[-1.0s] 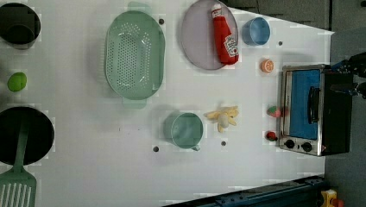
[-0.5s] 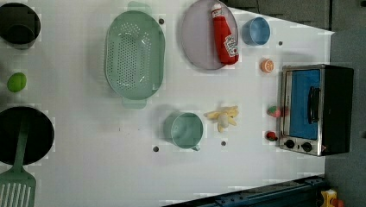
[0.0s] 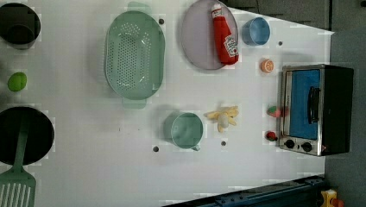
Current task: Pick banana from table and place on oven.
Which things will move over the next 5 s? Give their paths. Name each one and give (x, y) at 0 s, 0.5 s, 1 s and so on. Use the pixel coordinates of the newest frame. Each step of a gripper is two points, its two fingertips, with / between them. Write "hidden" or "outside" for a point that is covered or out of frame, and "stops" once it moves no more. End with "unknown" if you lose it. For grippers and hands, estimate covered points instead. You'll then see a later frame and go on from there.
peeled toy banana: (224, 117) (224, 117) (224, 117) (224, 117) (224, 117) (224, 116) (255, 100) (329, 102) (364, 102) (360, 108) (349, 115)
black robot gripper: outside (287, 112)/(303, 135) (251, 109)/(266, 129) (230, 110)/(244, 127) (218, 112)/(231, 125) (217, 115)/(226, 122) (248, 100)/(258, 108) (323, 101)/(334, 110) outside (353, 107)/(363, 115) (342, 114)/(352, 122)

